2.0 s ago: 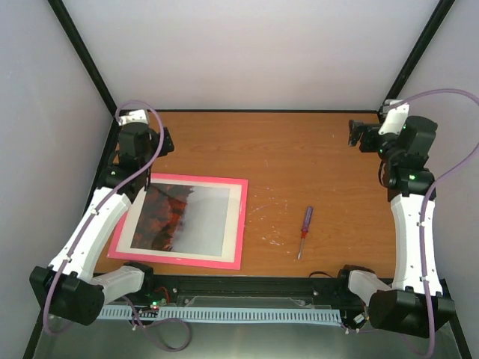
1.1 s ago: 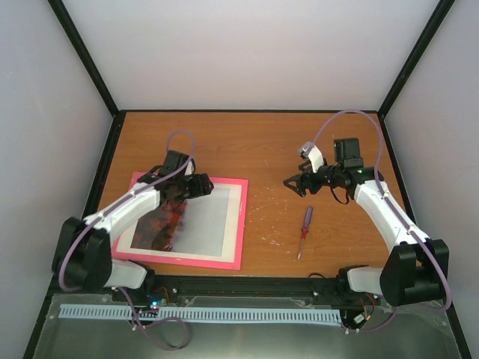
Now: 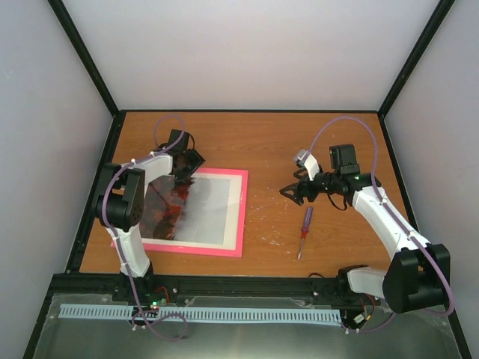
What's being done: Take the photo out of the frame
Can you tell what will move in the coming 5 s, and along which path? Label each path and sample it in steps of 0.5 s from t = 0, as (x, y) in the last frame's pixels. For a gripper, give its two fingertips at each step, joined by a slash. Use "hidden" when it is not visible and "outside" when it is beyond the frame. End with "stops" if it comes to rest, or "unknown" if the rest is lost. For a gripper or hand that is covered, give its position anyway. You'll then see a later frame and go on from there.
pink picture frame with photo: (185, 209) (199, 186) (199, 185) (199, 185) (199, 194) (199, 198) (198, 199) (210, 194) (222, 188) (228, 185) (228, 185)
robot's left gripper: (190, 173)/(201, 161) (214, 156)/(224, 150) (195, 167)/(212, 160) (185, 217)/(204, 205) (187, 221)/(204, 208) (169, 220)/(190, 203) (164, 237)/(184, 219) (168, 218)/(186, 204) (178, 193)/(196, 183) (200, 172)/(219, 168) (255, 196)/(264, 203)
robot's right gripper: (281, 192)/(294, 175) (281, 183)/(294, 171) (263, 152)/(279, 143) (245, 161)/(259, 152) (256, 181)/(263, 175) (265, 191)/(272, 186) (265, 192)/(271, 187) (272, 206)/(277, 200) (267, 218)/(272, 211) (280, 190)/(287, 185) (283, 191)/(291, 188)

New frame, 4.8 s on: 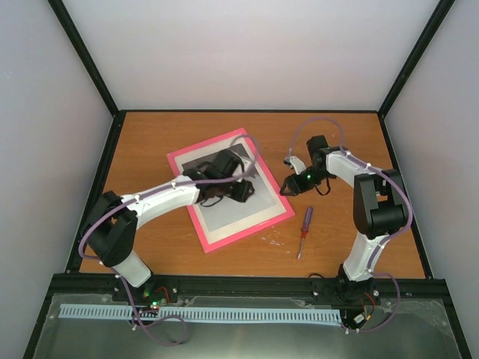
pink picture frame with photo: (228, 185) (228, 185) (228, 185) (228, 185) (228, 184) (238, 180) (243, 173) (243, 169) (242, 167) (242, 170) (242, 173)
robot's left gripper: (243, 187)/(253, 192) (267, 208)/(272, 219) (265, 218)/(269, 228) (262, 221)/(265, 230) (261, 222)/(262, 227) (269, 214)/(271, 219) (275, 199)/(277, 204) (274, 191)/(276, 195) (274, 189)/(276, 194) (276, 187)/(278, 191) (271, 181)/(276, 191)
robot's right gripper: (280, 193)/(289, 190) (290, 184)/(299, 182) (293, 183)/(301, 181) (292, 184)/(301, 182) (297, 183)/(305, 180) (311, 200)/(317, 186) (311, 205)/(312, 187) (303, 195)/(301, 177) (304, 203)/(301, 184) (297, 194)/(296, 177) (294, 202)/(292, 187)

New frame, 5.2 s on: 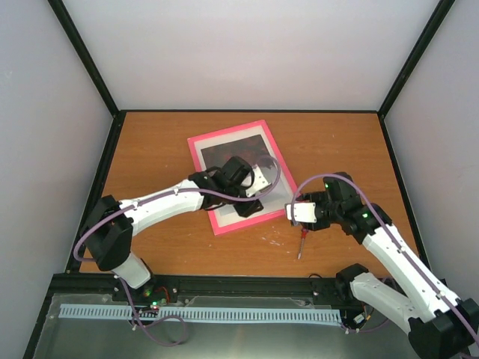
pink picture frame with photo: (242, 173) (242, 173) (241, 173) (241, 173) (242, 172) (247, 172) (250, 171) (255, 169) (264, 166) (274, 174) (274, 165)
robot's left gripper: (254, 197)/(262, 209) (249, 211)/(255, 221) (249, 217)/(253, 225) (252, 219)/(254, 223) (258, 212)/(260, 217) (261, 209)/(263, 213) (263, 208)/(265, 212) (262, 198)/(266, 205) (220, 170)/(234, 195) (224, 191)/(233, 216) (237, 195)/(240, 205)
robot's right gripper: (297, 216)/(296, 199) (295, 229)/(296, 212) (293, 231)/(294, 213) (296, 232)/(297, 214) (299, 221)/(298, 203) (295, 210)/(292, 194) (292, 199)/(290, 188) (292, 189)/(291, 184) (307, 180)/(306, 174) (320, 180)/(319, 173) (323, 189)/(322, 183)

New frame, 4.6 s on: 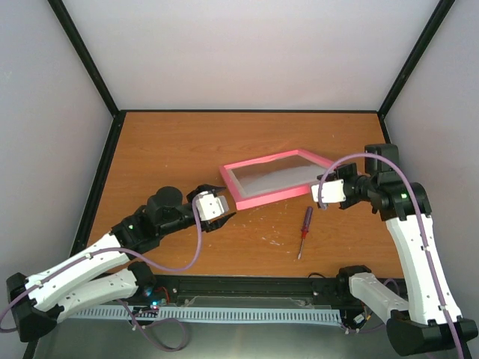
pink picture frame with photo: (275, 177) (273, 161) (270, 144) (254, 136) (238, 148) (236, 162) (242, 167) (244, 170) (244, 175) stops
robot's left gripper: (226, 189)/(235, 213) (238, 194)/(239, 201) (240, 164)/(244, 170) (207, 130)/(211, 133) (191, 152)/(195, 152) (188, 180)/(190, 178) (199, 194)/(200, 190) (201, 199)/(202, 195) (201, 217)/(205, 208) (208, 200)/(218, 191) (273, 209)/(284, 214)
robot's right gripper: (321, 184)/(320, 178) (323, 186)/(322, 180) (324, 169)/(333, 142) (318, 162)/(330, 140) (314, 171)/(327, 156) (311, 178)/(324, 168) (311, 178)/(323, 171) (310, 182)/(322, 176) (311, 184)/(322, 177) (316, 183)/(329, 176) (327, 181)/(342, 178)

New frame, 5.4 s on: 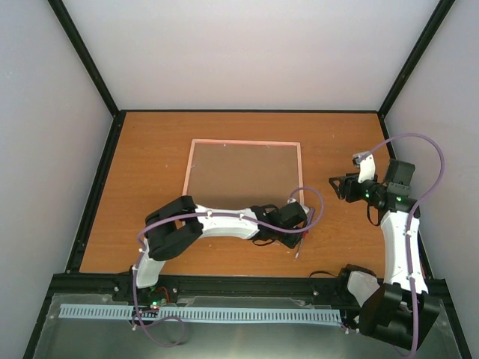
purple and red screwdriver: (305, 231) (306, 232) (306, 231) (299, 228) (286, 224) (278, 222) (276, 222) (279, 212) (284, 191) stops
robot's left gripper: (291, 231)/(300, 238) (293, 233)/(302, 240) (302, 239)/(309, 244) (289, 241)/(290, 241) (280, 227)/(280, 228) (272, 229)/(272, 230) (271, 228)/(271, 229) (251, 211)/(268, 223) (177, 192)/(194, 185) (178, 189)/(190, 186) (183, 188)/(187, 187)
robot's right gripper: (331, 179)/(346, 176) (331, 178)/(347, 174) (328, 180)/(343, 175) (328, 179)/(343, 174) (320, 178)/(331, 166) (291, 204)/(294, 191) (288, 207)/(289, 200) (288, 203)/(288, 201) (296, 183)/(298, 180) stops

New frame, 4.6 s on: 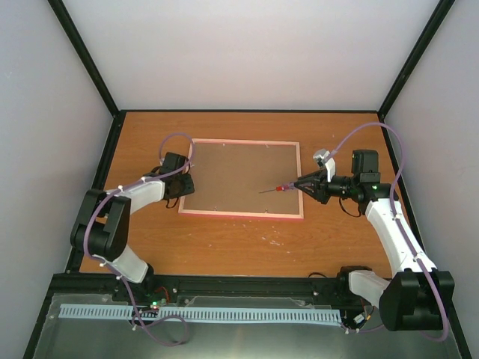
pink picture frame with photo: (243, 177) (245, 180) (256, 192) (267, 203) (274, 212) stops
purple and red screwdriver: (284, 188) (283, 187) (282, 186) (281, 185) (269, 183) (246, 183) (238, 183) (236, 180) (233, 182) (232, 184) (241, 185)
robot's left gripper: (180, 188)/(189, 186) (184, 188)/(188, 187) (185, 188)/(189, 188) (201, 199)/(204, 199) (212, 217)/(215, 218) stops
robot's right gripper: (296, 183)/(298, 181) (296, 183)/(297, 181) (295, 183)/(297, 181) (296, 183)/(298, 181) (278, 175)/(280, 172) (248, 180)/(249, 177) (238, 181)/(240, 178) (237, 175)/(239, 172) (234, 177)/(236, 174) (232, 180)/(234, 177) (239, 180)/(241, 176)

